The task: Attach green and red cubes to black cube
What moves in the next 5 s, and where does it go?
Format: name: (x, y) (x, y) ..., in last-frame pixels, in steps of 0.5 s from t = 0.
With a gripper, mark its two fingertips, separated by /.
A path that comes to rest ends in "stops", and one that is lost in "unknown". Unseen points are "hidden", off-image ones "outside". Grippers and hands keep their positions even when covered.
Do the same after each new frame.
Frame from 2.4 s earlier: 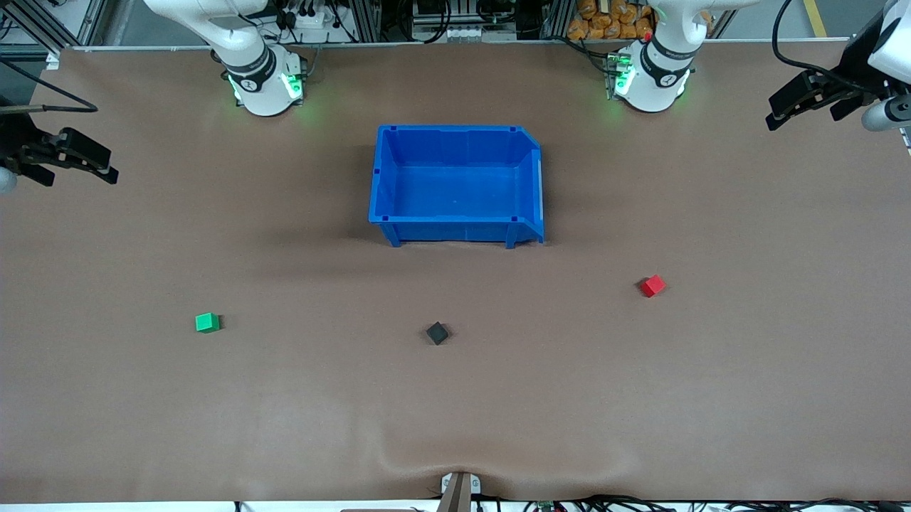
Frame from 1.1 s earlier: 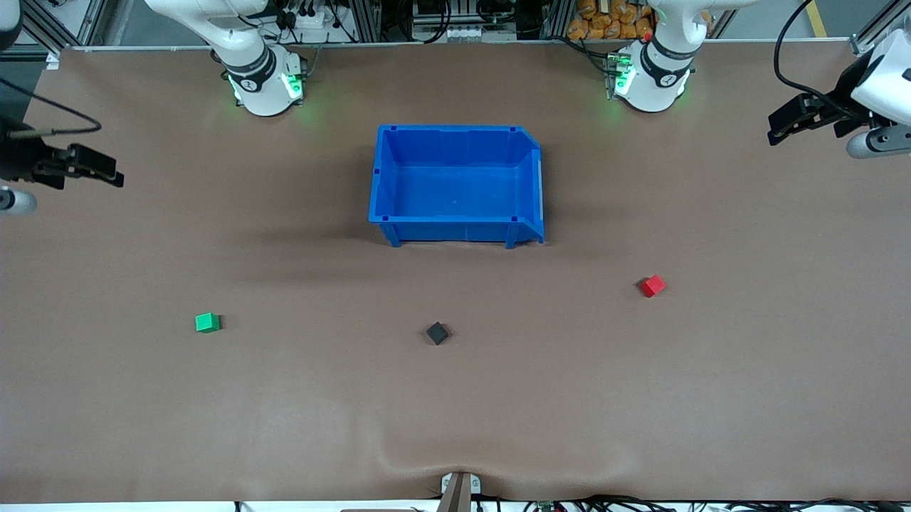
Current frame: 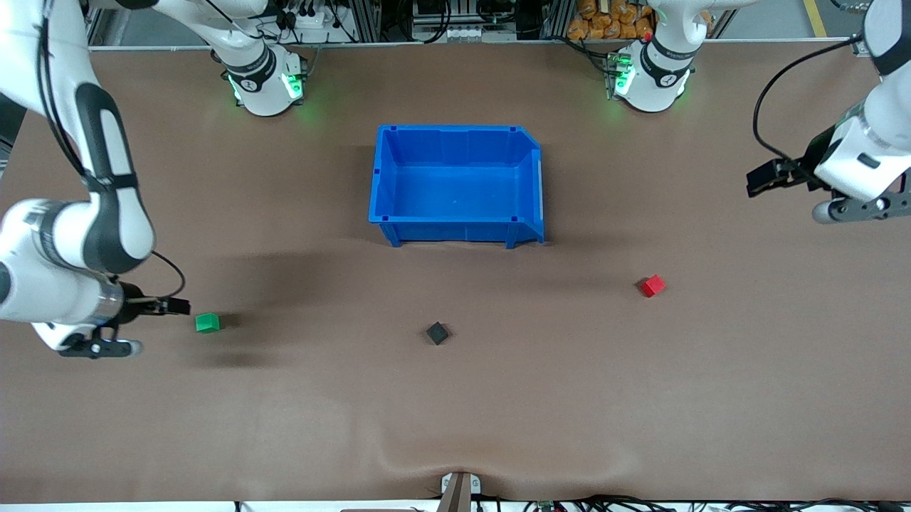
green cube: (208, 323) (208, 323) (208, 323) (208, 323) (208, 323) (208, 323) (218, 329) (251, 340) (328, 331) hidden (407, 343)
robot's left gripper: (756, 197)/(812, 190) (731, 231)/(783, 226) (707, 256)/(753, 247) (689, 269)/(731, 257) (675, 278)/(709, 263) (668, 284)/(694, 271) (662, 295)/(683, 281) (656, 299)/(676, 285) (653, 297)/(672, 284) (655, 295)/(667, 286) (645, 301)/(654, 289)
robot's right gripper: (146, 310)/(187, 310) (186, 326)/(224, 318) (182, 330)/(219, 318) (185, 327)/(222, 316) (189, 325)/(219, 316) (193, 325)/(217, 317) (206, 326)/(221, 320) (239, 350)/(250, 336) (324, 342)/(326, 325) (369, 330)/(370, 314) (386, 349)/(387, 333)

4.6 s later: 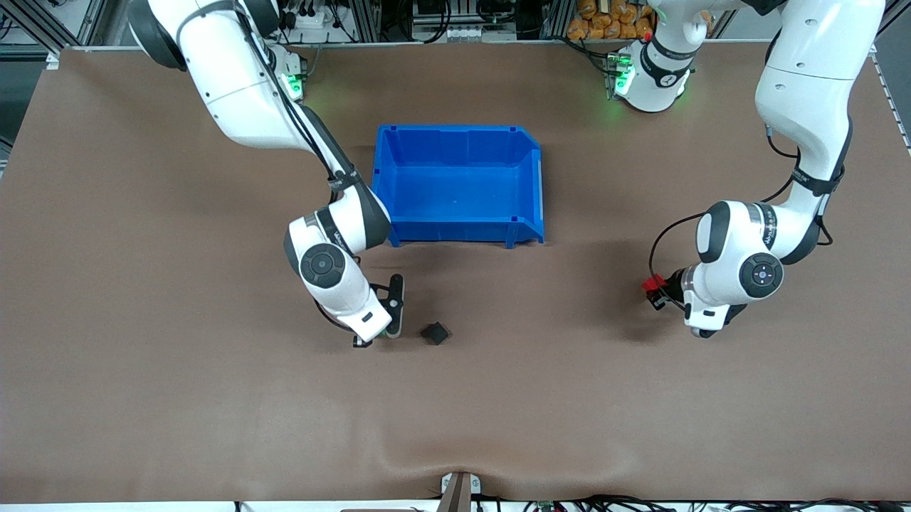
green cube: hidden (407, 343) (419, 346) (424, 343) hidden hidden hidden hidden hidden (421, 313) (421, 313)
red cube: (652, 286) (639, 296) (626, 304) (614, 304) (589, 297) (556, 287) (535, 289) (519, 295) (504, 301) (489, 306) (474, 313)
black cube: (437, 333) (437, 333) (437, 333) hidden hidden hidden (437, 314) stops
robot's left gripper: (654, 295)/(666, 286) (642, 305)/(651, 292) (627, 315)/(633, 301) (623, 314)/(628, 300) (588, 304)/(594, 290) (560, 298)/(567, 283) (537, 298)/(544, 284) (524, 300)/(530, 285) (505, 308)/(511, 293) (493, 314)/(497, 299) (481, 323)/(484, 307)
robot's right gripper: (372, 335)/(373, 319) (396, 351)/(396, 335) (413, 357)/(410, 341) (424, 348)/(421, 333) (419, 329)/(419, 313) (417, 330)/(420, 298) (380, 328)/(395, 290) (278, 354)/(313, 323) (170, 339)/(219, 320) (113, 302)/(164, 294) (63, 216)/(116, 209)

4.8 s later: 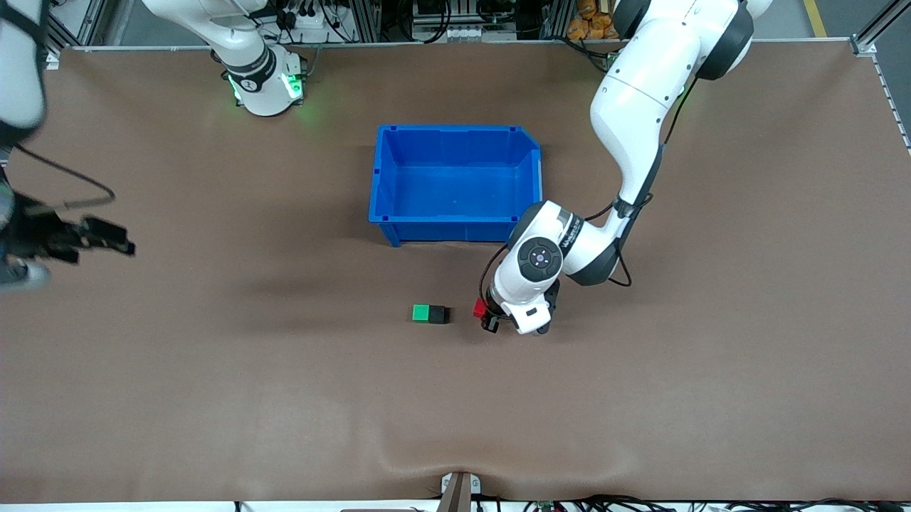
red cube: (481, 309) (465, 317) (457, 317) stops
robot's left gripper: (487, 316)/(492, 302) (472, 326)/(474, 310) (458, 326)/(460, 311) (459, 325)/(461, 302) (467, 329)/(479, 291) (520, 301)/(550, 267) (614, 260)/(652, 226) (708, 222)/(757, 200) (754, 192)/(810, 177) (779, 148)/(838, 140) (772, 130)/(833, 122)
robot's right gripper: (82, 260)/(133, 252) (66, 186)/(120, 182) (70, 172)/(127, 167) (62, 166)/(120, 162) (67, 165)/(124, 160) (64, 170)/(121, 166) (62, 186)/(119, 182) stops

